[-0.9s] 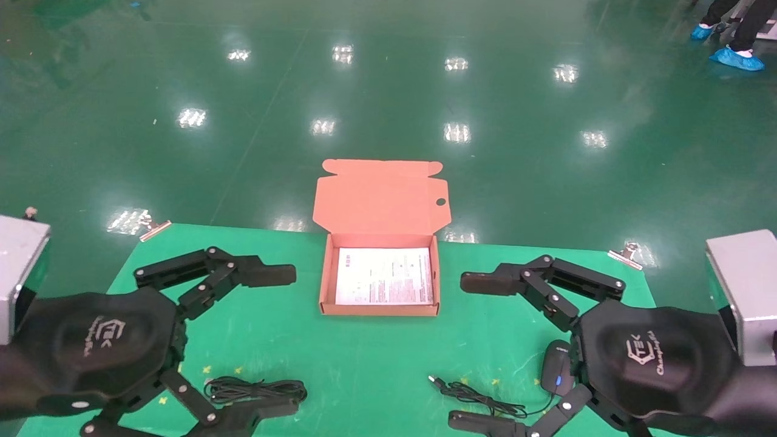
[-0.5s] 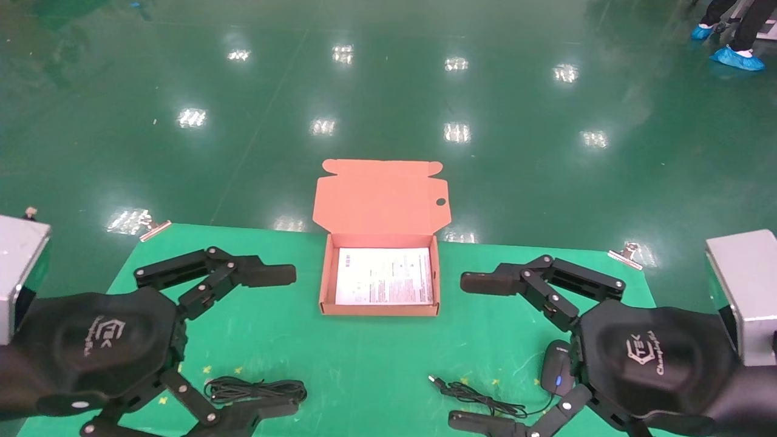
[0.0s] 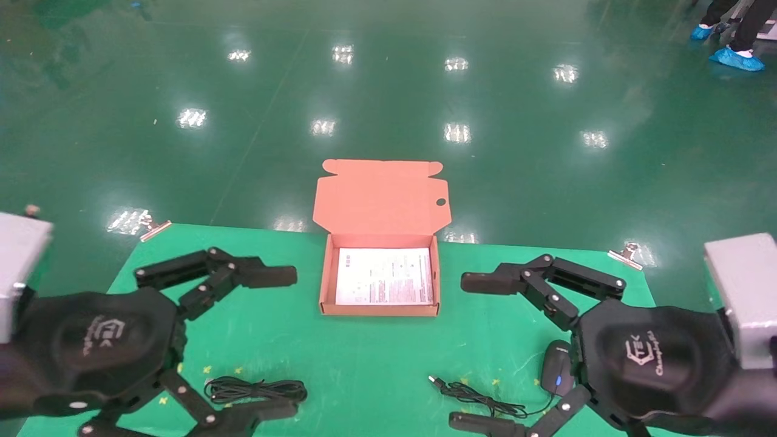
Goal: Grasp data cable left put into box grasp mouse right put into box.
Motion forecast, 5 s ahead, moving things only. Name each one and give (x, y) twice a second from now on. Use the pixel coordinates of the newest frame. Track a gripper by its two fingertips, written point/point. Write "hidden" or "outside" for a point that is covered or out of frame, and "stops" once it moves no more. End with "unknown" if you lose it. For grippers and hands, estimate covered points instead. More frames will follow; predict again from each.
bundled black data cable: (255, 391) (255, 391) (255, 391) (255, 391) (255, 391) (255, 391) (255, 391) (257, 393) (260, 394) (260, 393) (274, 286)
black wired mouse: (559, 368) (559, 368) (559, 368) (559, 368) (559, 368) (559, 368) (559, 368) (559, 368) (559, 368) (559, 367) (519, 272)
robot's left gripper: (289, 396)/(289, 293) (290, 428)/(294, 346) outside/(261, 375) (244, 421)/(249, 368) (257, 420)/(257, 372) (256, 423)/(256, 375) (253, 423)/(252, 378) (256, 417)/(256, 386) (258, 407)/(258, 396) (258, 397)/(258, 390) (266, 310)/(266, 304)
robot's right gripper: (471, 410)/(474, 307) outside/(478, 359) (538, 430)/(505, 373) (529, 426)/(504, 373) (513, 431)/(494, 379) (509, 431)/(492, 381) (508, 429)/(493, 382) (503, 422)/(493, 389) (498, 411)/(494, 400) (500, 388)/(499, 385) (514, 257)/(514, 254)

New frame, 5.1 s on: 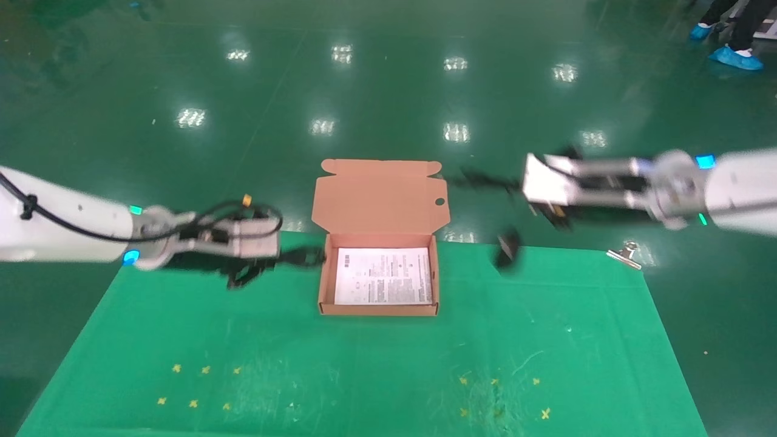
bundled black data cable: (278, 259) (299, 160) (282, 172) (217, 189) (219, 189) (223, 192) (252, 211) (327, 241) (362, 251) (367, 260) (373, 268)
black wired mouse: (509, 249) (412, 186) (398, 177) (374, 235) (355, 267) (360, 294) (364, 294) stops
robot's left gripper: (270, 286)/(270, 280) (292, 188)/(291, 181) (267, 183)/(266, 177) (218, 199)/(217, 193) (212, 201)/(210, 195) (211, 202)/(210, 195) (239, 218)/(238, 212) (326, 249)/(326, 244) (364, 255)/(363, 250) (364, 257)/(363, 246) (364, 223)/(361, 199)
robot's right gripper: (506, 226)/(507, 223) (417, 117)/(417, 114) (375, 124)/(376, 121) (356, 171)/(357, 168) (342, 209)/(342, 207) (373, 246)/(374, 244) (390, 250)/(391, 245) (464, 217)/(473, 195) (503, 213)/(520, 173) (503, 211)/(522, 166) (505, 150)/(525, 99)

